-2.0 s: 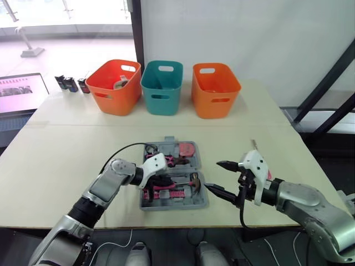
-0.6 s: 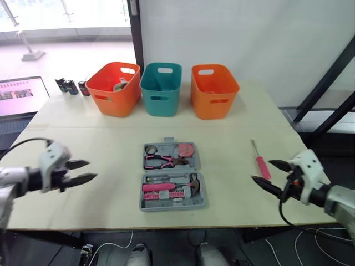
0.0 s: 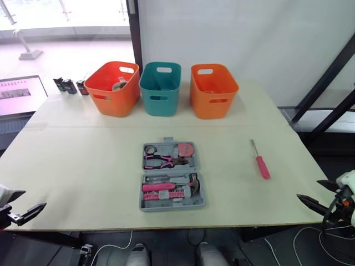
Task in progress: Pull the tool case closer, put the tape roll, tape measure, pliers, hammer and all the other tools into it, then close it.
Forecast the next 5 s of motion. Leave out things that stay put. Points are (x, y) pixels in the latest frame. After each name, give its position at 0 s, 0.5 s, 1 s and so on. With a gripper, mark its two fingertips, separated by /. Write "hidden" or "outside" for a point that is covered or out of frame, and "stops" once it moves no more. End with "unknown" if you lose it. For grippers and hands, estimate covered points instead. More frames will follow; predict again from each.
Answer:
pink-handled screwdriver: (261, 162) (261, 162) (261, 161) (261, 157) (246, 163) (216, 180) (214, 182) (215, 183) (216, 183) (219, 179) (225, 178)
left gripper: (26, 191)/(47, 203) (84, 171)/(99, 188) (123, 159)/(135, 180) (135, 159)/(146, 182) (140, 158)/(151, 183) (137, 156)/(148, 180) (136, 154)/(148, 177) (139, 150)/(150, 172) (139, 150)/(151, 172) (139, 150)/(152, 172) (138, 147)/(151, 169)
right gripper: (316, 181)/(296, 194) (288, 167)/(272, 173) (270, 157)/(256, 158) (266, 154)/(256, 155) (249, 161)/(240, 161) (223, 171)/(212, 172) (239, 140)/(221, 140) (214, 157)/(226, 172) (211, 180)/(223, 177) (215, 177)/(223, 176) (223, 174)/(225, 180)

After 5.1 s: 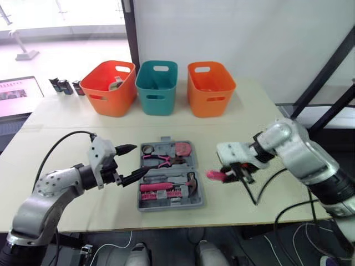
pink-handled screwdriver: (226, 177) (217, 170) (218, 173) (219, 173) (219, 173) (210, 157) (187, 159) (168, 188) (162, 199) (161, 202) (160, 202)
left gripper: (138, 146)/(151, 168) (140, 145)/(154, 167) (139, 144)/(152, 166) (136, 144)/(150, 164) (138, 142)/(152, 162) (131, 144)/(145, 165) (119, 152)/(130, 173) (117, 164)/(125, 190) (110, 177)/(115, 206) (106, 182)/(108, 213) (104, 183)/(106, 213)
right gripper: (225, 174)/(225, 181) (218, 159)/(212, 163) (217, 163)/(210, 165) (217, 175)/(204, 176) (221, 176)/(213, 177) (213, 158)/(209, 161) (193, 157)/(192, 163) (174, 185)/(174, 191) (167, 195)/(167, 201) (166, 197)/(166, 203) (165, 197)/(165, 203)

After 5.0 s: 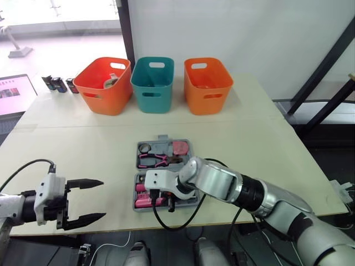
pink-handled screwdriver: (160, 202) (161, 202) (161, 202) (161, 202) (162, 202) (164, 202) (165, 204) (162, 215) (159, 222) (160, 221) (162, 221)
grey plastic tool case: (166, 175) (166, 175) (166, 175) (166, 175) (167, 175) (169, 175) (169, 177) (167, 186) (166, 192) stops
left gripper: (104, 183)/(106, 213) (102, 181)/(105, 211) (103, 180)/(106, 209) (103, 178)/(107, 207) (112, 172)/(115, 191) (130, 169)/(131, 173) (140, 172)/(140, 174) (141, 179)/(141, 181) (139, 184)/(139, 186) stops
right gripper: (165, 197)/(165, 203) (161, 197)/(160, 206) (161, 197)/(160, 202) (161, 197)/(161, 200) (176, 180)/(176, 182) (203, 161)/(203, 163) (199, 168)/(200, 171) (192, 176)/(192, 179) (190, 181)/(191, 183) stops

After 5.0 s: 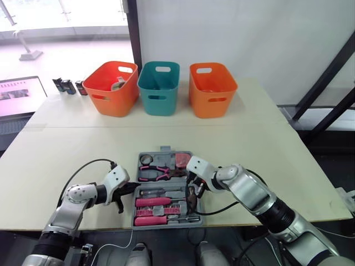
left gripper: (140, 183)/(140, 185) (140, 184)/(141, 185) (138, 191)/(138, 193) (152, 205)/(152, 207) (153, 205)/(153, 207) (153, 205)/(153, 207) (151, 205)/(151, 208) (150, 206)/(150, 208) (139, 203)/(140, 206) (112, 186)/(113, 188) (116, 185)/(117, 187)
right gripper: (191, 180)/(191, 182) (194, 179)/(195, 181) (201, 174)/(202, 177) (193, 172)/(194, 174) (192, 163)/(191, 165) (188, 160)/(185, 162) (183, 158)/(179, 160) (178, 156)/(173, 159) (180, 156)/(175, 163) (187, 158)/(183, 171) (203, 159)/(195, 173)

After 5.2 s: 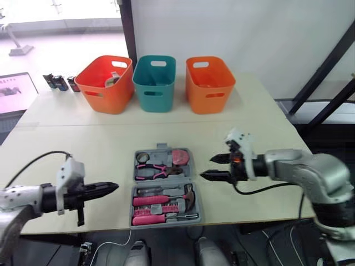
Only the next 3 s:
grey plastic tool case: (165, 188) (165, 188) (163, 187) (158, 187) (158, 194) (165, 203) (165, 203)
left gripper: (118, 185)/(119, 187) (146, 206)/(146, 208) (148, 208)/(148, 210) (143, 207)/(143, 209) (129, 206)/(129, 208) (95, 198)/(96, 200) (100, 188)/(100, 190)
right gripper: (209, 160)/(200, 175) (189, 165)/(186, 166) (179, 160)/(174, 160) (176, 157)/(171, 160) (184, 168)/(182, 182) (213, 197)/(217, 225) (224, 172)/(222, 201)

